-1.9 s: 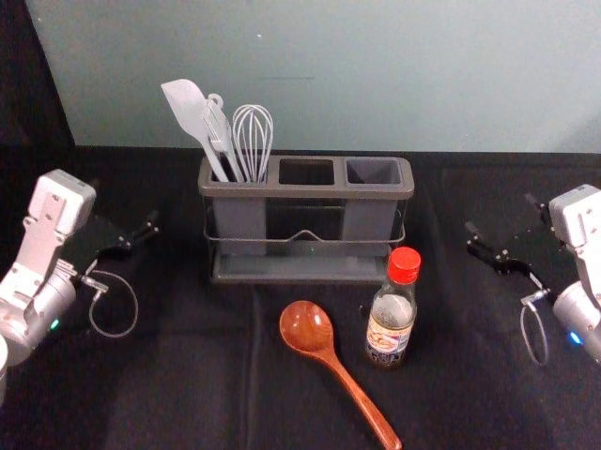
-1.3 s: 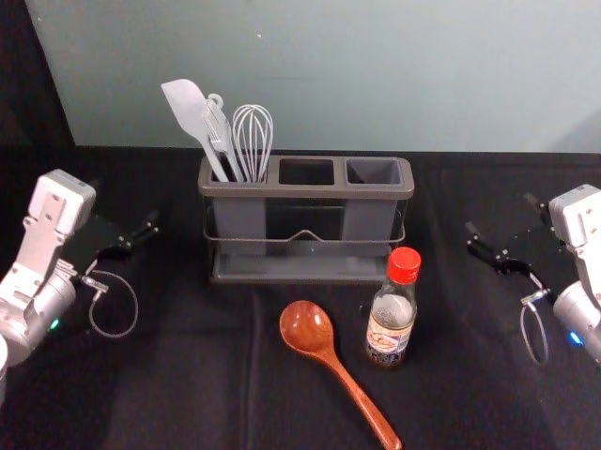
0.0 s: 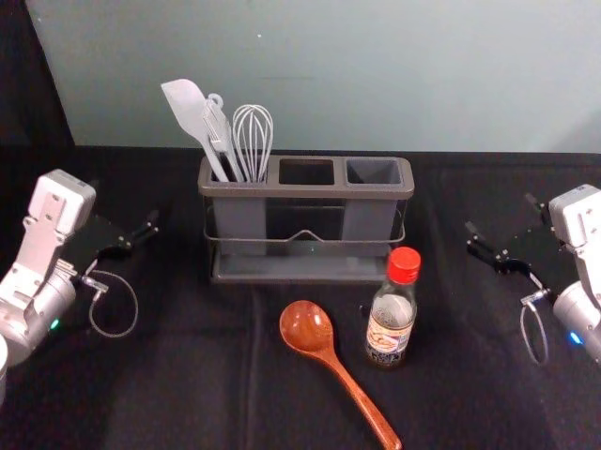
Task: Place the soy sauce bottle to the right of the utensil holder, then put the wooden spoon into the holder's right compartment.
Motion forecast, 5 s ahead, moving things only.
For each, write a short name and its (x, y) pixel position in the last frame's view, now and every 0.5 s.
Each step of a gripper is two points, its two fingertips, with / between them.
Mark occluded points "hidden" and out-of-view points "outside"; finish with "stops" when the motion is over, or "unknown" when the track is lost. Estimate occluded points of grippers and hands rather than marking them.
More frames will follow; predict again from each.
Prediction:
soy sauce bottle with red cap: (393, 310) (393, 310) (393, 310) (393, 310) (393, 310) (393, 310) (393, 310) (393, 310) (394, 309) (395, 308) (402, 297)
robot's right gripper: (470, 230)/(524, 201) (480, 221)/(537, 194) (487, 248)/(536, 215) (462, 299)/(498, 250) (437, 332)/(463, 274) (399, 322)/(429, 267) (378, 297)/(412, 246) (368, 284)/(403, 235) (366, 282)/(402, 234) (373, 271)/(394, 242) (378, 267)/(392, 248)

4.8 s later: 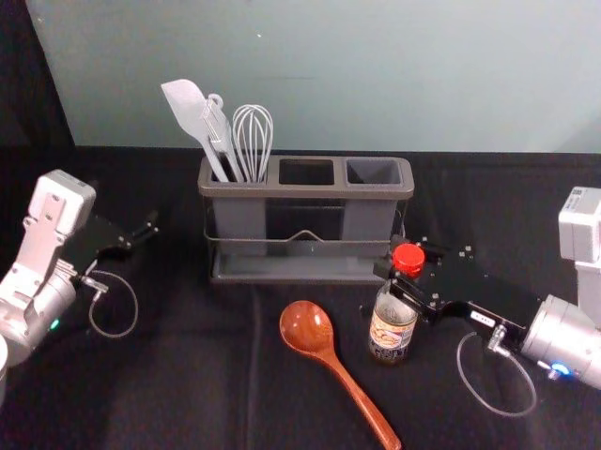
soy sauce bottle with red cap: (396, 307) (411, 284) (427, 261) (457, 231) (491, 208) (486, 210) (468, 212) (451, 214) (445, 214) (442, 216) (441, 217)
robot's right gripper: (378, 267)/(392, 248) (378, 267)/(392, 248) (390, 246)/(404, 227) (445, 176)/(461, 157) (485, 157)/(502, 142) (473, 164)/(490, 151) (453, 164)/(470, 152) (438, 170)/(455, 159) (432, 170)/(449, 160) (429, 174)/(446, 163) (426, 174)/(443, 163)

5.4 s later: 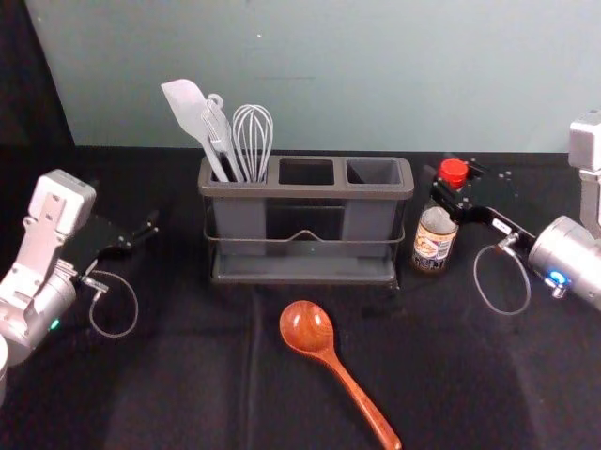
robot's right gripper: (426, 174)/(442, 163) (422, 176)/(445, 162) (413, 183)/(456, 156) (423, 179)/(468, 151) (442, 166)/(489, 134) (415, 228)/(459, 178) (329, 345)/(366, 290) (300, 351)/(339, 303) (284, 345)/(324, 302) stops

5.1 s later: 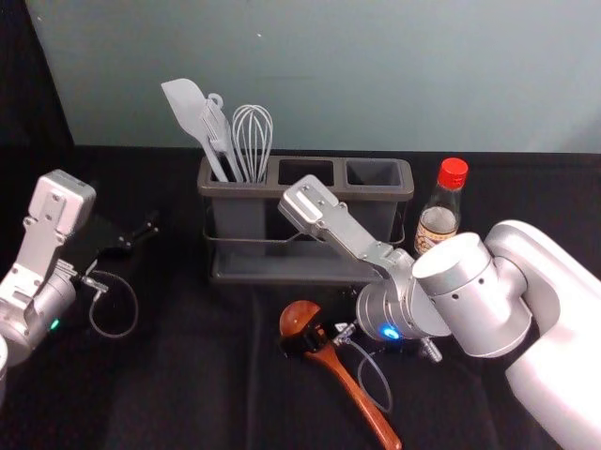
wooden spoon: (335, 367) (335, 367) (335, 367) (337, 363) (339, 356) (349, 289) (374, 206) (380, 116) (384, 83) (376, 65) (368, 68)
robot's right gripper: (282, 346)/(322, 306) (276, 349)/(316, 308) (276, 349)/(316, 308) (279, 346)/(312, 311) (282, 331)/(316, 296) (291, 258)/(330, 219) (319, 165)/(366, 126) (335, 66)/(389, 32) (344, 35)/(396, 5) (331, 16)/outside (323, 22)/outside

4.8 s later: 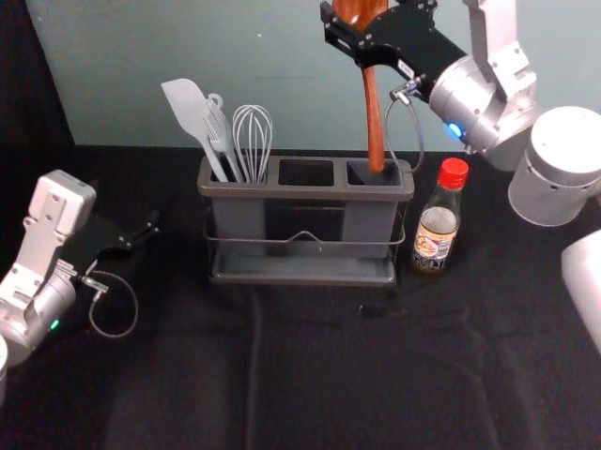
wooden spoon: (368, 58) (369, 83) (370, 107) (365, 125) (364, 143) (364, 152) (366, 171) (367, 174) (364, 174) stops
robot's right gripper: (325, 14)/outside (327, 38)/(376, 8) (329, 61)/(377, 31) (324, 82)/(370, 51) (323, 103)/(367, 73) (325, 112)/(369, 83) (322, 113)/(372, 80) (321, 114)/(374, 79) (327, 108)/(380, 73) (357, 77)/(417, 44) (424, 115)/(490, 91)

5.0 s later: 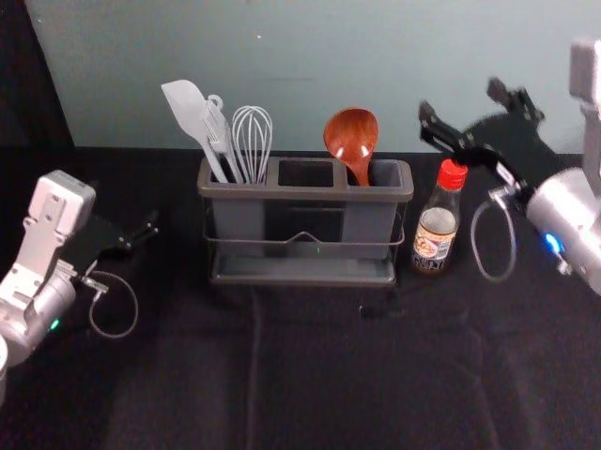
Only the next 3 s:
robot's right gripper: (424, 115)/(490, 91) (448, 195)/(512, 172) (437, 241)/(497, 218) (423, 257)/(480, 233) stops

